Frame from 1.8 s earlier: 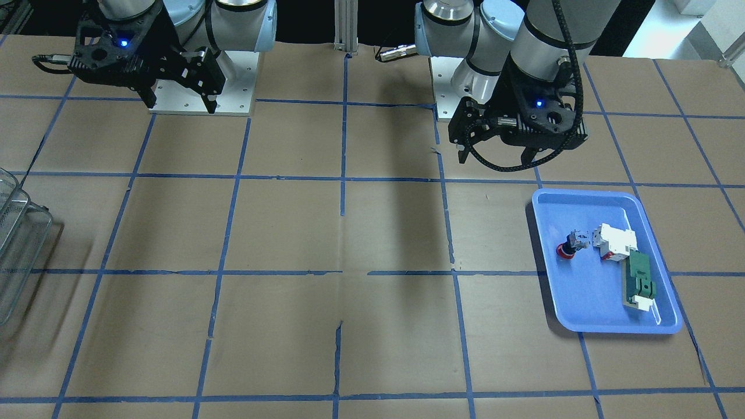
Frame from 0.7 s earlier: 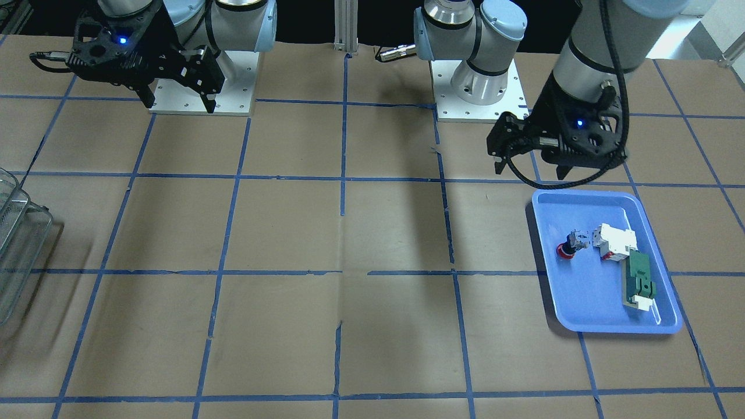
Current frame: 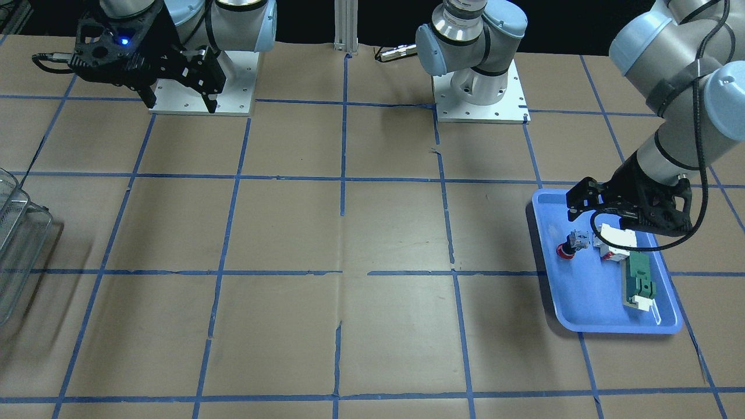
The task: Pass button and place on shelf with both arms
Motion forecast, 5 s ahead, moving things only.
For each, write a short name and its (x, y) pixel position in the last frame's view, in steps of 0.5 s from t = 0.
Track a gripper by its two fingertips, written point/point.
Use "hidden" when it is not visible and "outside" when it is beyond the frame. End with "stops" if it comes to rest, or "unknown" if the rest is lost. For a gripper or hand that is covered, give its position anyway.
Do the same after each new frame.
red-capped push button: (574, 244) (574, 244) (574, 244) (574, 244) (574, 244) (569, 240) (564, 234) (492, 214) (393, 190) (352, 179) (312, 167)
robot's left gripper: (619, 224)/(572, 217) (613, 234)/(572, 228) (596, 234)/(558, 230) (594, 237)/(559, 233) (596, 241)/(561, 236) (585, 241)/(571, 238) (582, 233)/(568, 230) (502, 215)/(491, 207) (403, 185)/(394, 175) (336, 170)/(324, 157) (316, 166)/(304, 153)
robot's right gripper: (213, 108)/(156, 104) (213, 107)/(156, 103) (214, 108)/(157, 104) (215, 110)/(159, 105) (213, 116)/(159, 111) (217, 124)/(163, 119) (218, 116)/(165, 111) (228, 110)/(179, 107) (222, 114)/(187, 109) (213, 116)/(194, 109) (196, 122)/(198, 103)

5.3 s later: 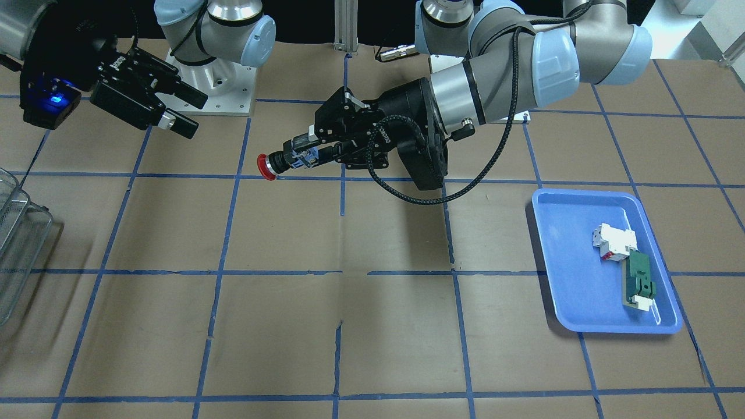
red-capped push button: (289, 161) (284, 157) (280, 154) (275, 150) (276, 149) (277, 148) (277, 148) (277, 149) (276, 146) (274, 141) (272, 136)
robot's left gripper: (308, 161)/(296, 148) (300, 156)/(288, 142) (295, 152)/(282, 138) (294, 150)/(281, 136) (294, 151)/(282, 137) (295, 150)/(283, 136) (295, 151)/(283, 137) (295, 152)/(283, 138) (296, 152)/(283, 138) (296, 152)/(283, 138) (311, 159)/(279, 126)
robot's right gripper: (196, 128)/(206, 101) (205, 149)/(217, 117) (226, 174)/(238, 137) (250, 177)/(259, 138) (265, 173)/(271, 133) (281, 169)/(283, 130) (278, 171)/(281, 133) (277, 171)/(279, 134) (280, 169)/(282, 136) (287, 159)/(288, 143) (288, 156)/(288, 147)

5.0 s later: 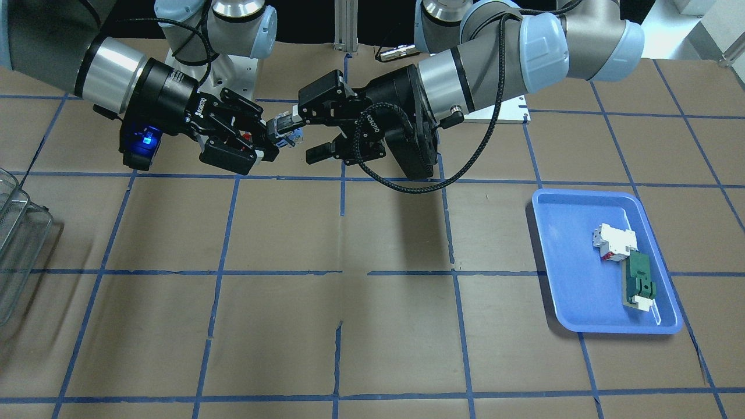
red-capped push button: (272, 136) (231, 140) hidden hidden hidden hidden hidden hidden hidden hidden hidden
robot's left gripper: (311, 159)/(279, 125) (320, 161)/(284, 123) (363, 188)/(325, 159) (423, 202)/(377, 189) (487, 186)/(436, 184) (515, 177)/(461, 174) (523, 174)/(468, 167) (524, 173)/(468, 166) (525, 173)/(469, 166) (527, 172)/(470, 165) (528, 166)/(471, 158)
robot's right gripper: (287, 155)/(288, 147) (250, 168)/(251, 165) (187, 190)/(187, 188) (123, 198)/(122, 197) (27, 189)/(23, 189) outside outside outside outside outside outside

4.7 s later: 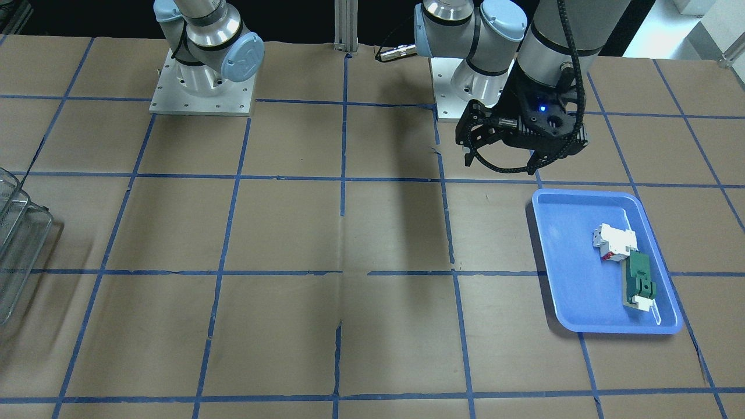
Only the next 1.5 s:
robot's left gripper: (526, 171)/(470, 163) (529, 163)/(472, 155) (532, 159)/(475, 152) (533, 154)/(476, 148)
robot's right gripper: outside (49, 177)/outside (174, 141)/(112, 138) (200, 117)/(140, 114)

